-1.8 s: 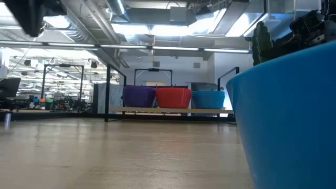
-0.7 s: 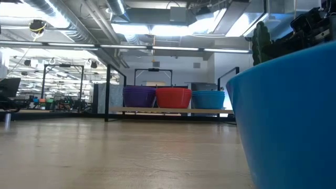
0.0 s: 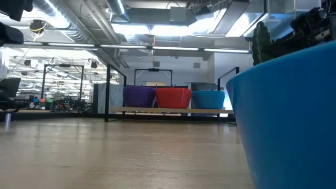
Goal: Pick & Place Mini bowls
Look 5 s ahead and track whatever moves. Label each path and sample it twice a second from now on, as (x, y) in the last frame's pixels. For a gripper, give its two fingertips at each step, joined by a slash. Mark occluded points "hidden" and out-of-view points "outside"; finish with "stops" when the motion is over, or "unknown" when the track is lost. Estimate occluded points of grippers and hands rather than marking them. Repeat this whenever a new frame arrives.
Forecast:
red mini bowl: hidden hidden hidden (27, 7) (22, 39) (34, 27) (48, 44) (99, 44) (149, 45) (171, 64) (172, 78)
robot's left gripper: outside outside outside (43, 3)/(43, 3) (32, 41)/(32, 41) (60, 32)/(60, 32) (64, 56)/(64, 56) (104, 11)/(104, 11) (152, 18)/(152, 18) (166, 63)/(166, 63) (164, 72)/(164, 72)

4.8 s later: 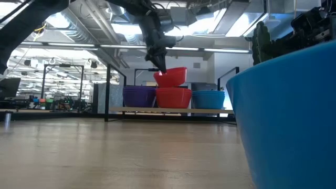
red mini bowl: (171, 77) (174, 79) (173, 90) (172, 92) stops
robot's left gripper: (164, 71)/(164, 71) (167, 73)/(168, 73) (167, 84)/(167, 84) (168, 84)/(168, 84) (170, 80)/(171, 80) (165, 22)/(164, 19) (124, 3)/(124, 3) (103, 12)/(103, 12) (84, 1)/(84, 1) (76, 22)/(76, 22) (81, 38)/(81, 38)

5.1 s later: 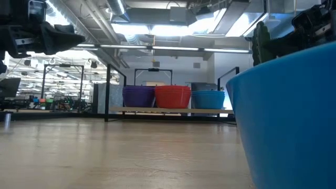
blue mini bowl: (307, 122) (307, 122) (307, 122) (307, 122) (308, 115) (309, 105) (307, 114) (303, 127) (273, 91) (236, 42) (240, 19)
robot's left gripper: (84, 39)/(84, 39) (85, 39)/(84, 39) (85, 39)/(85, 40) (85, 40)/(85, 40) (85, 40)/(85, 40) (85, 42)/(85, 42) (85, 42)/(85, 42) (87, 44)/(87, 44) stops
robot's right gripper: (262, 49)/(262, 49) (263, 16)/(262, 16) outside outside/(228, 8) (289, 70)/(213, 89) (298, 108)/(224, 130) (265, 124)/(214, 137) (250, 141)/(212, 143) (243, 144)/(239, 145) (206, 78)/(205, 78) (221, 8)/(220, 8)

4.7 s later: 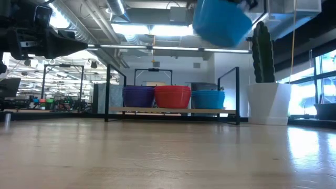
blue mini bowl: (222, 22) (252, 17) (282, 11) (285, 14) (269, 12) (228, 21) (201, 59) (206, 83) (209, 92) (209, 93) (208, 95)
robot's right gripper: (199, 41)/(199, 41) (242, 10)/(242, 10) (265, 17)/(265, 17) (260, 32)/(260, 32) (256, 21)/(256, 21) (207, 21)/(207, 21) (200, 62)/(200, 62) (201, 84)/(201, 84) (203, 93)/(203, 93) (205, 97)/(204, 97) (204, 96)/(203, 96)

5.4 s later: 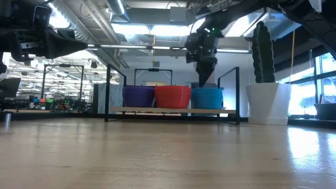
robot's left gripper: (87, 46)/(86, 46) (87, 46)/(86, 46) (91, 51)/(91, 51) (93, 48)/(93, 48) (90, 34)/(90, 34) (84, 27)/(84, 27) (84, 31)/(84, 31) stops
robot's right gripper: (202, 87)/(201, 87) (187, 54)/(185, 58) outside outside outside (266, 14)/(265, 14) (264, 24)/(264, 24) (263, 32)/(263, 32) (263, 42)/(263, 42) (265, 53)/(264, 53) (264, 53)/(264, 54)

